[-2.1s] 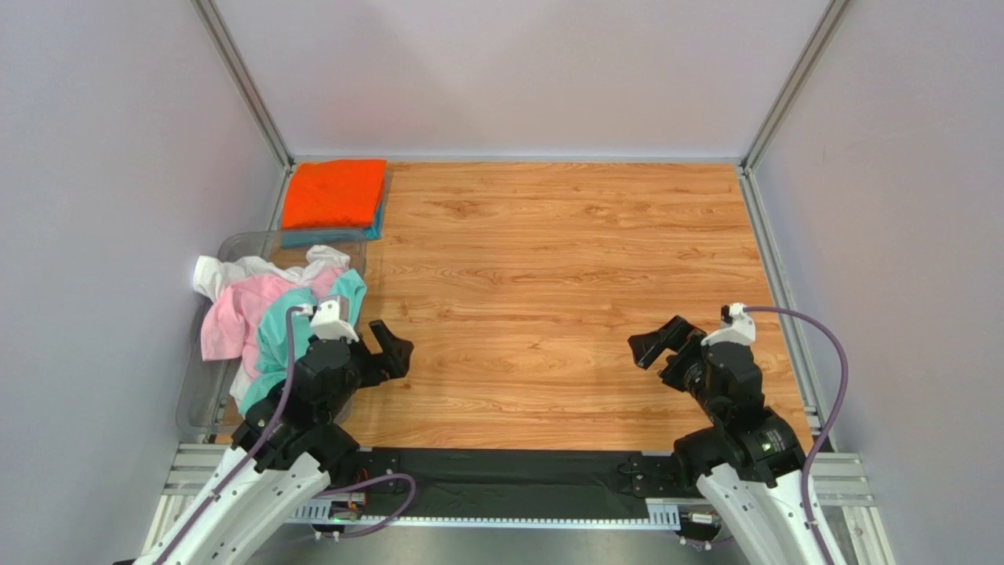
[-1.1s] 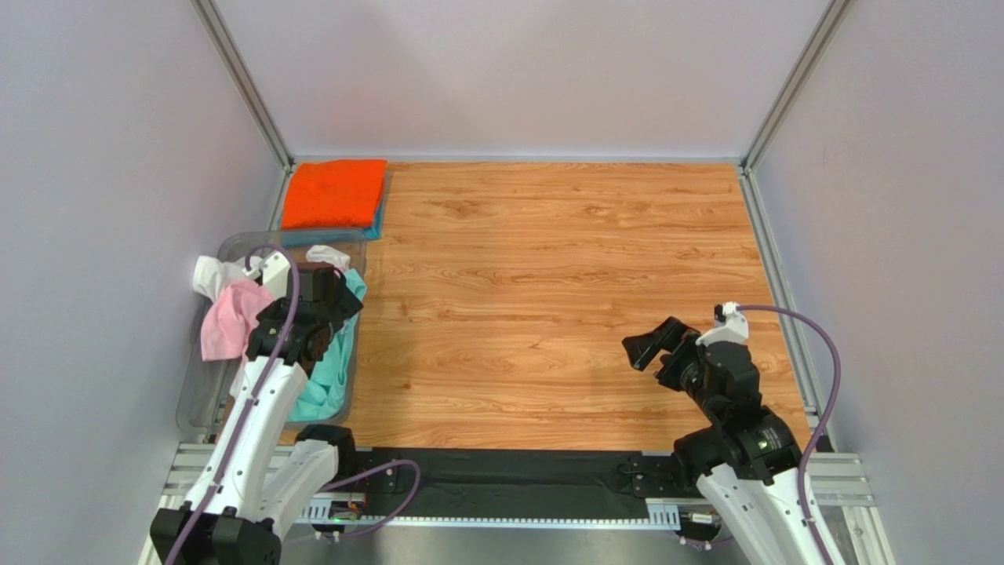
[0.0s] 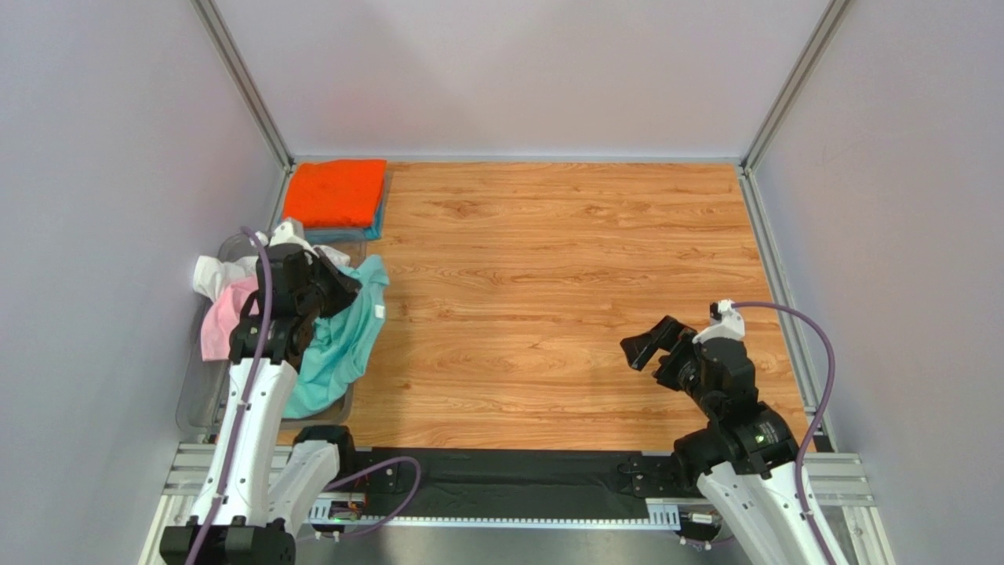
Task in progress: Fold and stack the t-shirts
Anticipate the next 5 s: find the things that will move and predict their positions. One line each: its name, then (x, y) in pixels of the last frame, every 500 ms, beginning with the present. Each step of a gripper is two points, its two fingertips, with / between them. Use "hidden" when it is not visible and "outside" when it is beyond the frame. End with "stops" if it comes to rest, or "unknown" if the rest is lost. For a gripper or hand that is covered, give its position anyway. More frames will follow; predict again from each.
teal t-shirt: (333, 337) (465, 292) (565, 319) (552, 378) (552, 378) (552, 378) (551, 378) (544, 369) (567, 315) (560, 316) (544, 345)
robot's left gripper: (359, 283)/(359, 283) (451, 228)/(451, 228) (535, 237)/(546, 244) (432, 327)/(467, 324) (455, 420)/(485, 422) (487, 420)/(494, 420) (483, 414)/(483, 414) (461, 367)/(461, 367) (412, 256)/(412, 256) (326, 242)/(326, 242) (420, 174)/(420, 174)
robot's right gripper: (624, 341)/(660, 357) (624, 341)/(660, 357) (623, 341)/(659, 356) (621, 344)/(658, 361) (604, 357)/(640, 374) (601, 362)/(634, 379) (609, 373)/(622, 379) (633, 344)/(633, 344) (722, 268)/(722, 268) (857, 293)/(857, 293) (719, 166)/(719, 166)

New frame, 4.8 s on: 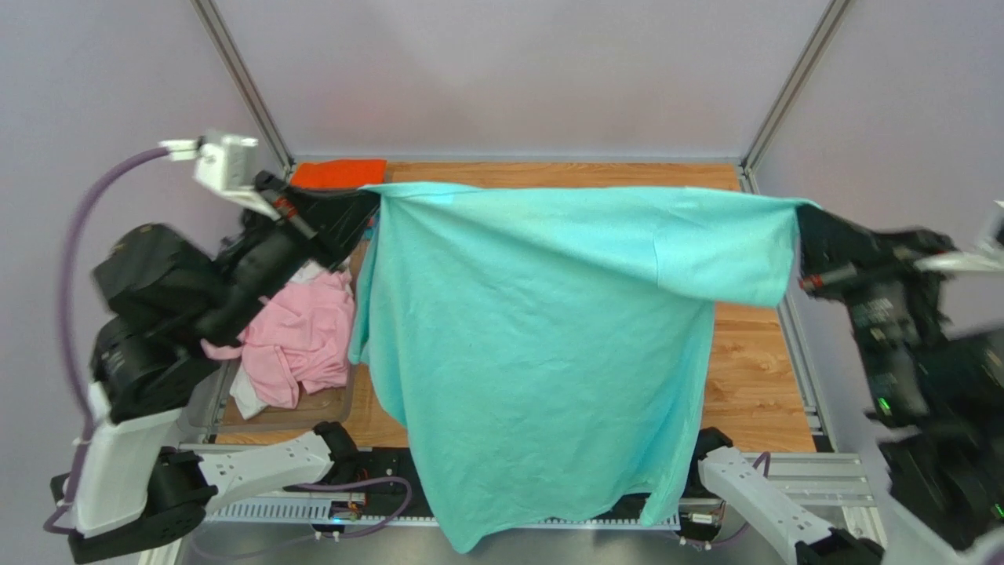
teal t-shirt: (549, 337) (534, 362) (536, 358) (537, 358) (555, 345) (547, 337) (546, 336) (546, 336) (544, 336) (533, 335) (526, 332)
robot's left gripper: (389, 187)/(389, 187) (433, 264)/(470, 264) (442, 283)/(481, 281) (451, 317)/(487, 314) (475, 336)/(506, 331) (531, 392)/(560, 387) (526, 351)/(563, 354) (480, 227)/(516, 221) (485, 230)/(518, 226) (461, 225)/(496, 219) (426, 226)/(460, 215)
robot's right gripper: (804, 203)/(804, 203) (628, 229)/(671, 236) (615, 269)/(660, 280) (591, 359)/(631, 373) (603, 313)/(642, 333) (585, 243)/(622, 256) (604, 230)/(646, 239) (606, 305)/(648, 318) (607, 307)/(648, 319) (616, 306)/(656, 320) (617, 299)/(657, 315)

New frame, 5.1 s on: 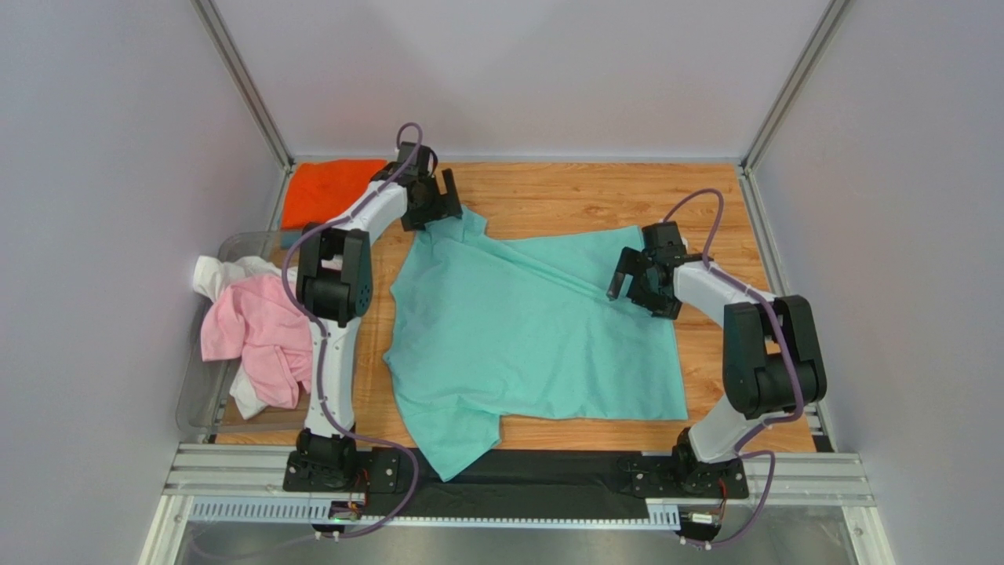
teal t-shirt: (525, 331) (525, 331) (525, 331) (530, 318) (536, 303) stops
robot's left gripper: (426, 227)/(460, 216) (436, 216)/(471, 206) (442, 245)/(476, 235) (447, 223)/(480, 214) (449, 217)/(482, 208) (441, 354)/(479, 355) (435, 439)/(473, 440) (445, 432)/(453, 431) (444, 432)/(444, 432) (436, 438)/(436, 438) (435, 431)/(435, 431)
robot's right gripper: (614, 296)/(653, 311) (600, 233)/(638, 246) (591, 236)/(627, 245) (605, 223)/(641, 233) (615, 216)/(653, 225) (630, 289)/(673, 305) (631, 336)/(666, 358) (634, 343)/(672, 366) (639, 351)/(678, 377) (646, 365)/(678, 397) (657, 379)/(674, 399)

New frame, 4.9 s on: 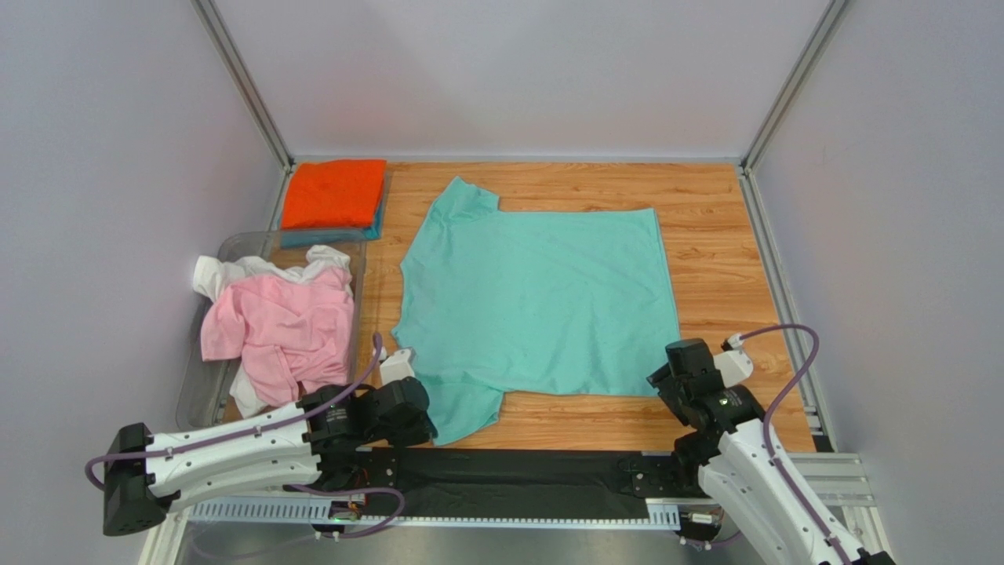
teal t-shirt: (530, 306) (530, 306) (531, 304) (533, 294) (536, 282) (535, 276) (537, 272) (537, 272) (537, 272) (536, 274) (533, 321)
robot's left gripper: (435, 431)/(435, 431) (435, 425)/(435, 425) (441, 403)/(441, 403) (453, 350)/(453, 350) (446, 304)/(446, 304) (448, 275)/(448, 275) (447, 260)/(447, 260) (431, 267)/(467, 257) (440, 320)/(475, 310) (438, 332)/(472, 322) (431, 390)/(464, 380)
robot's right gripper: (656, 379)/(674, 400) (663, 384)/(667, 389) (662, 377)/(662, 377) (657, 337)/(657, 337) (652, 299)/(652, 299) (654, 281)/(654, 281) (653, 280)/(653, 280) (635, 259)/(674, 279) (595, 288)/(633, 302) (598, 300)/(636, 314) (615, 349)/(652, 370)

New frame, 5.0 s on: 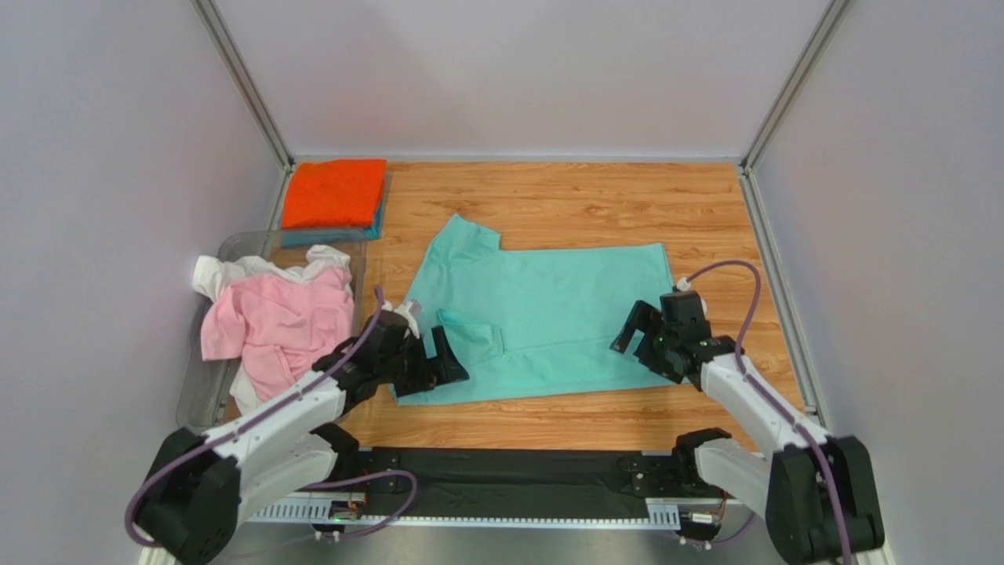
robot's left gripper: (432, 385)/(466, 375) (426, 387)/(461, 376) (478, 351)/(513, 345) (488, 341)/(523, 336) (481, 302)/(520, 301) (444, 224)/(482, 217) (431, 231)/(460, 225) (451, 230)/(454, 230) (454, 237)/(454, 237) (453, 239)/(453, 239) (453, 257)/(453, 257)
robot's right gripper: (614, 345)/(651, 366) (620, 345)/(656, 366) (620, 352)/(659, 372) (622, 354)/(661, 374) (631, 324)/(672, 345) (638, 308)/(681, 328) (640, 310)/(684, 329) (642, 313)/(685, 331) (642, 294)/(685, 313) (632, 236)/(670, 253) (641, 253)/(669, 263)

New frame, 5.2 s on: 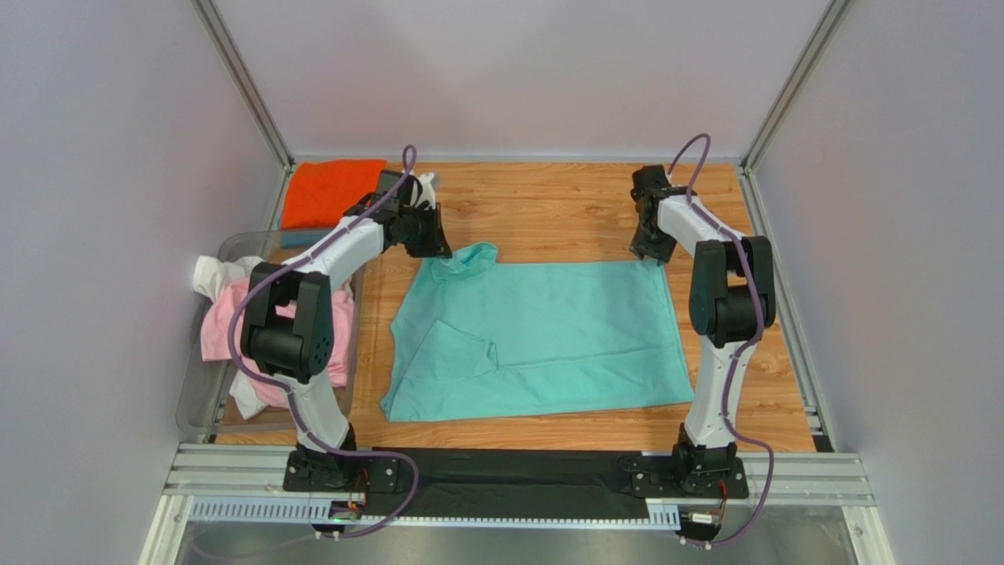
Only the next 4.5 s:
teal t-shirt: (532, 337) (535, 340) (537, 345) (537, 353) (537, 361) (537, 364) (537, 366) (537, 366) (540, 360) (548, 345)
robot's left gripper: (451, 254)/(451, 254) (449, 264)/(449, 264) (444, 281)/(444, 281) (433, 315)/(433, 315) (433, 347)/(433, 347) (433, 376)/(433, 376) (413, 393)/(448, 385) (429, 369)/(463, 362) (454, 355)/(488, 346) (494, 273)/(525, 262)
robot's right gripper: (648, 257)/(662, 262) (655, 267)/(656, 268) (656, 272)/(657, 272) (661, 291)/(661, 291) (667, 313)/(668, 314) (670, 325)/(673, 326) (655, 324)/(698, 341) (613, 308)/(652, 323) (600, 328)/(638, 342) (571, 386)/(609, 393)

